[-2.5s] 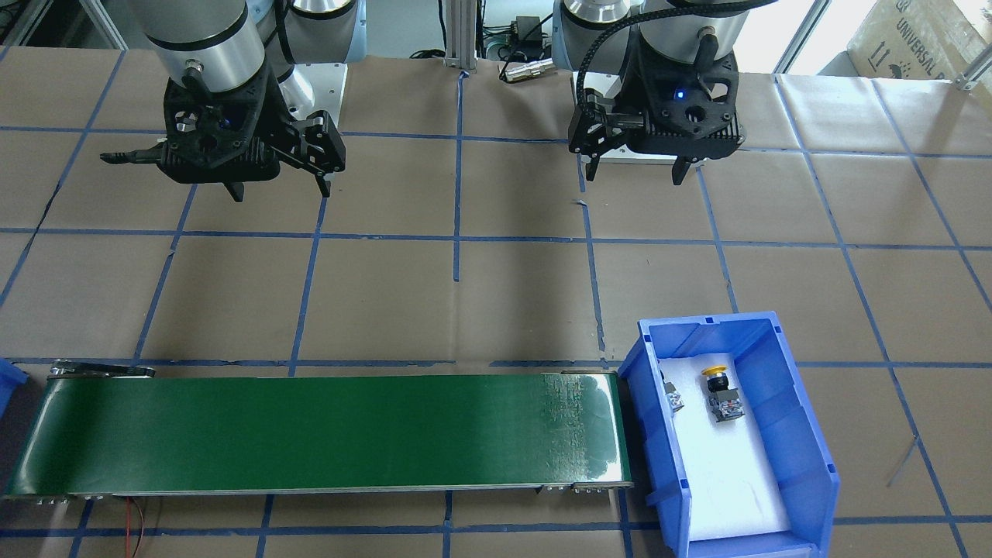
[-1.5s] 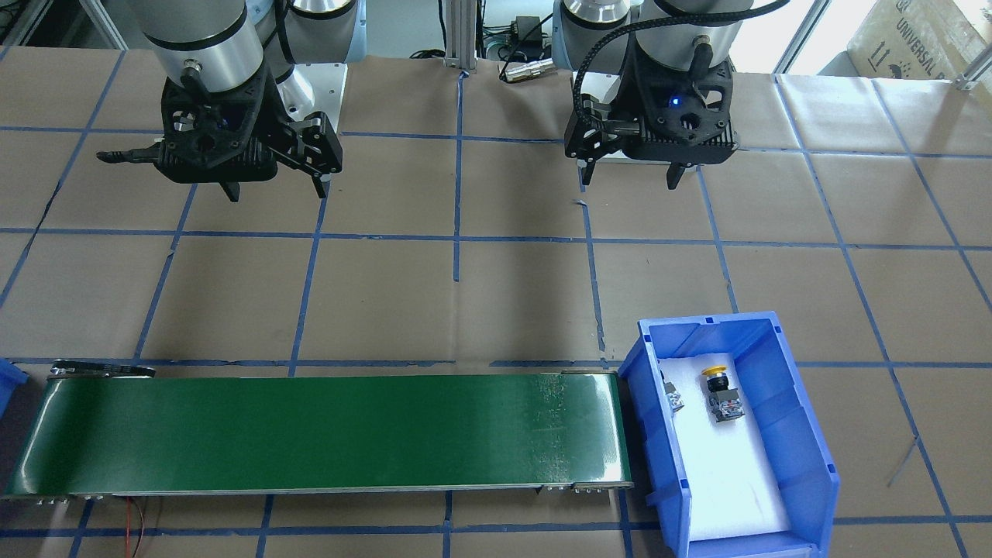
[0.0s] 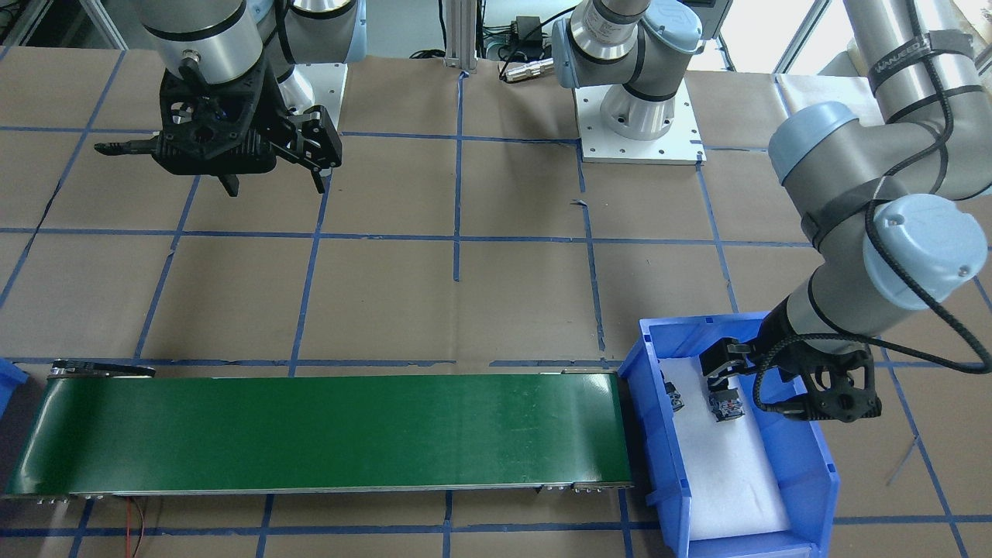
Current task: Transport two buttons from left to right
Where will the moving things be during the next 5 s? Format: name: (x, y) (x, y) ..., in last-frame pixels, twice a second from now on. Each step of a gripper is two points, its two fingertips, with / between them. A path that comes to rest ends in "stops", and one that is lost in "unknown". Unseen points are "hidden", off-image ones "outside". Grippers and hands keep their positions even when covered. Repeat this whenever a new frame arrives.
yellow-capped push button: (722, 394) (727, 395) (732, 395) (732, 395) (732, 395) (727, 385) (721, 374) (709, 366) (660, 379) (612, 391) (578, 404)
robot's left gripper: (779, 375)/(713, 378) (755, 398)/(694, 398) (755, 392)/(699, 390) (747, 391)/(698, 389) (746, 390)/(698, 389) (741, 390)/(707, 389) (761, 386)/(734, 386) (712, 363)/(682, 364) (620, 393)/(592, 396) (603, 384)/(578, 394) (595, 407)/(568, 410)

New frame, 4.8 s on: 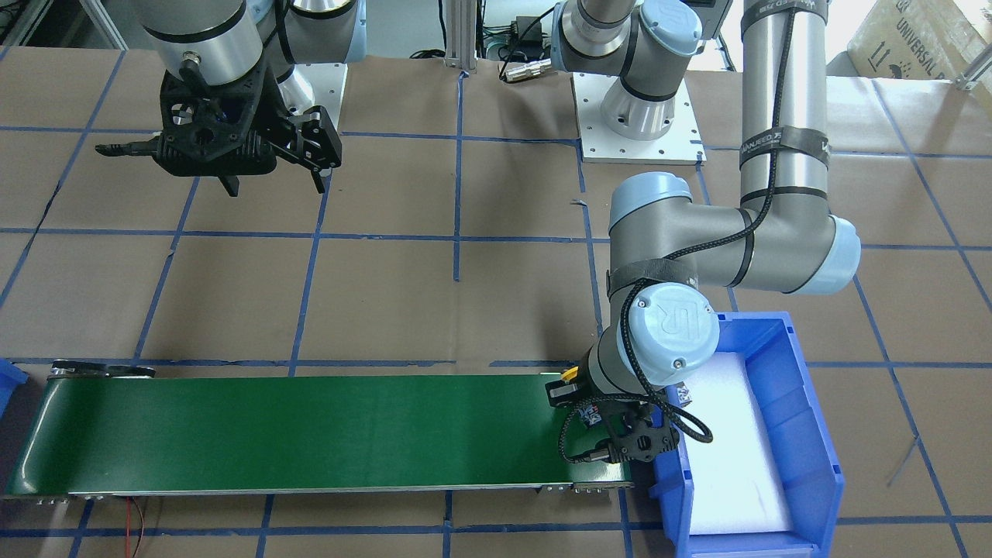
yellow-capped push button: (583, 398) (570, 412) (561, 417) (554, 417) (547, 417) (537, 417) (529, 417) (521, 417) (512, 417) (503, 417) (494, 417)
robot's left gripper: (598, 392)/(573, 398) (590, 415)/(561, 416) (612, 412)/(560, 413) (714, 399)/(653, 405) (761, 382)/(707, 389) (730, 377)/(679, 385) (714, 382)/(664, 388) (718, 385)/(668, 391) (708, 392)/(660, 398) (711, 393)/(664, 398) (739, 395)/(686, 398)

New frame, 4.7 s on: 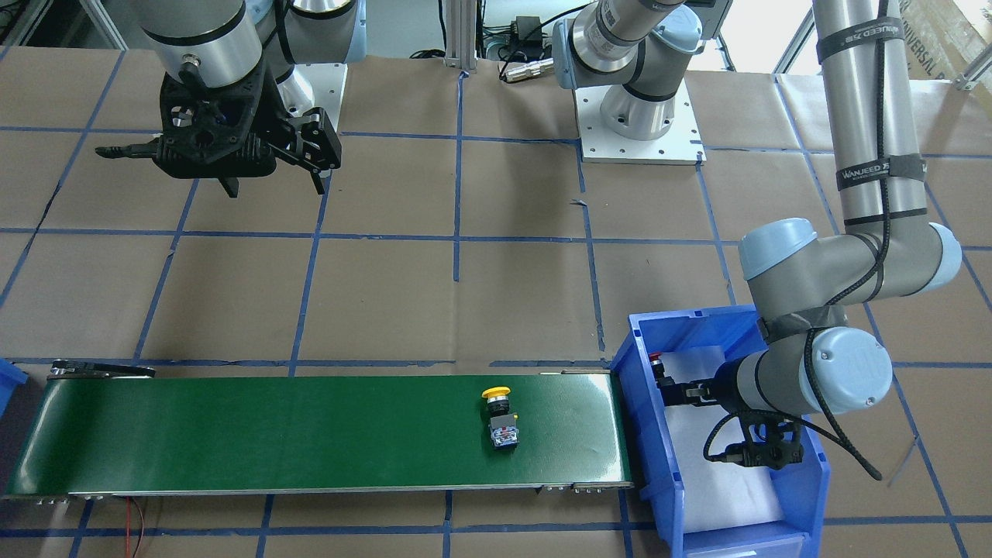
yellow-capped push button: (501, 417) (490, 417) (481, 417) (472, 418) (463, 418) (453, 418) (443, 418) (433, 418) (424, 419) (414, 420) (405, 420)
red-capped push button: (662, 377) (666, 380) (662, 380) (654, 377) (646, 376) (640, 375) (645, 376) (652, 378) (642, 378) (620, 378) (598, 380)
robot's left gripper: (722, 393)/(673, 397) (746, 397)/(691, 401) (735, 400)/(679, 406) (710, 395)/(659, 401) (688, 399)/(642, 406) (677, 392)/(632, 399) (666, 393)/(632, 398) (666, 397)/(644, 400) (698, 401)/(674, 404) (727, 395)/(699, 398) (607, 405)/(577, 407)

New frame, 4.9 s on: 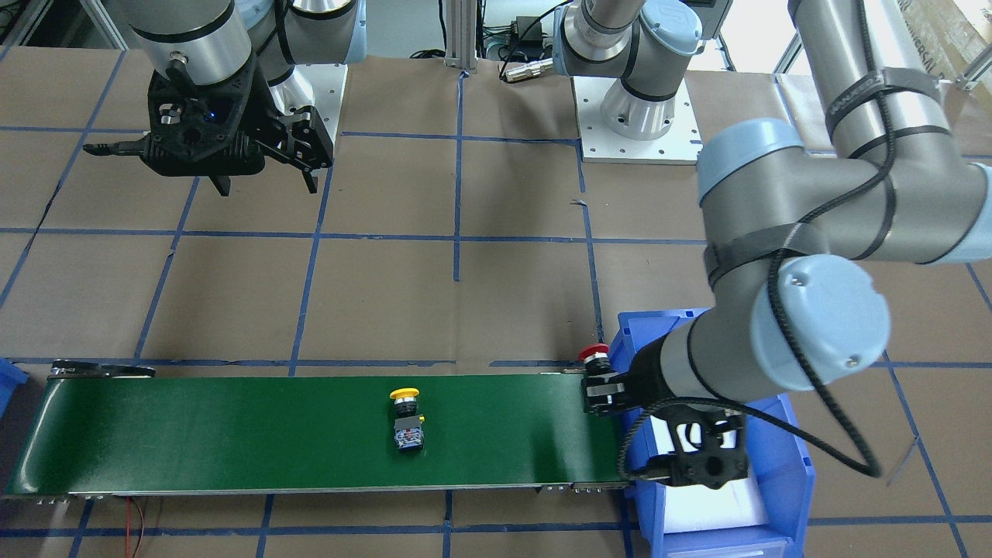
yellow-capped push button: (406, 420) (396, 420) (386, 420) (376, 420) (366, 420) (356, 420) (345, 421) (335, 422) (327, 422) (316, 422) (305, 422)
red-capped push button: (600, 378) (582, 393) (565, 407) (553, 416) (546, 420) (539, 424) (530, 425) (520, 425) (511, 425) (501, 425) (491, 426)
robot's left gripper: (623, 402)/(592, 405) (555, 426)/(526, 428) (571, 436)/(542, 437) (579, 440)/(546, 440) (600, 428)/(535, 429) (649, 290)/(573, 290) (694, 181)/(623, 180) (695, 204)/(626, 202) (671, 195)/(600, 189) (654, 186)/(582, 177) (666, 187)/(593, 179)

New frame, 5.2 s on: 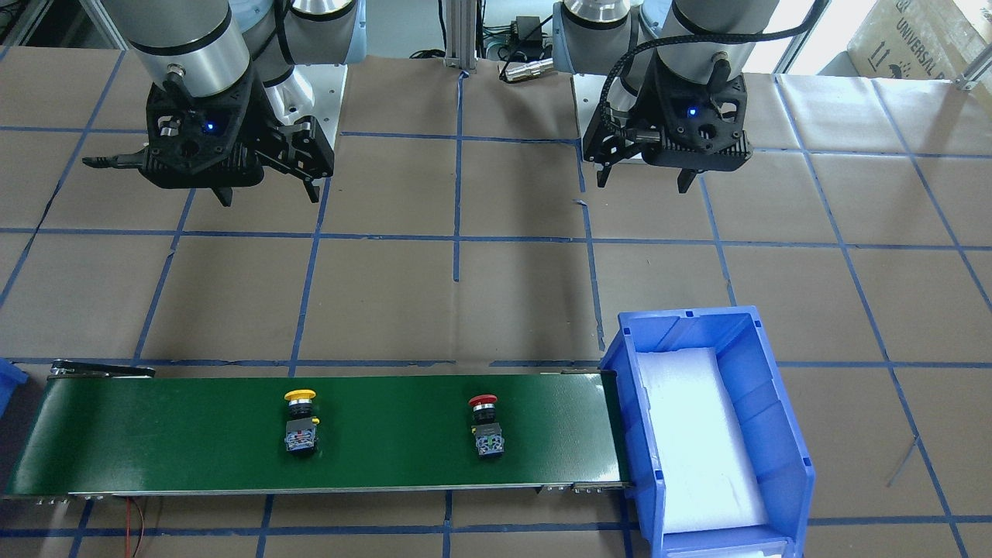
yellow-capped push button: (301, 422) (291, 422) (281, 422) (270, 422) (260, 422) (250, 422) (240, 422) (230, 423) (220, 423) (211, 423) (202, 423)
red-capped push button: (487, 426) (477, 426) (467, 426) (457, 426) (447, 426) (437, 426) (428, 426) (419, 427) (409, 428) (399, 428) (389, 428)
robot's left gripper: (676, 188)/(602, 183) (678, 189)/(606, 184) (675, 191)/(604, 186) (667, 195)/(597, 191) (663, 197)/(594, 193) stops
robot's right gripper: (315, 201)/(235, 205) (301, 202)/(220, 204) (236, 230)/(153, 229) (191, 365)/(109, 366) (188, 404)/(109, 407) (197, 424)/(123, 429) (203, 434)/(131, 438) (205, 436)/(133, 439) (205, 436)/(134, 439) (209, 437)/(138, 441) (226, 444)/(156, 449)

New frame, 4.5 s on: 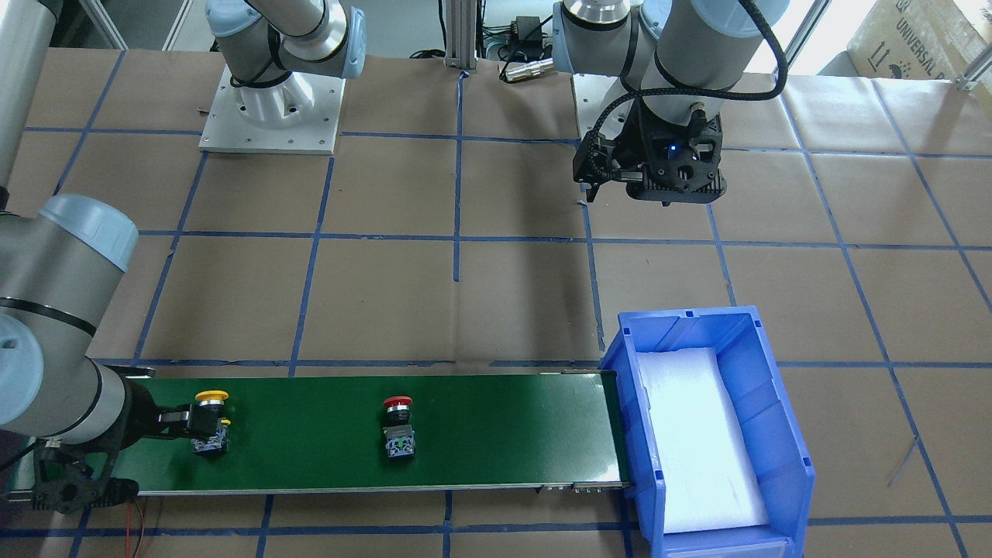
red-capped push button: (398, 428) (389, 428) (379, 428) (369, 428) (359, 428) (349, 429) (339, 429) (329, 429) (319, 429) (309, 429) (300, 429)
robot's right gripper: (210, 437)/(139, 441) (226, 444)/(157, 449) (217, 443)/(168, 447) (182, 444)/(149, 446) (15, 414)/outside outside outside outside outside (58, 425)/outside (239, 445)/(160, 441)

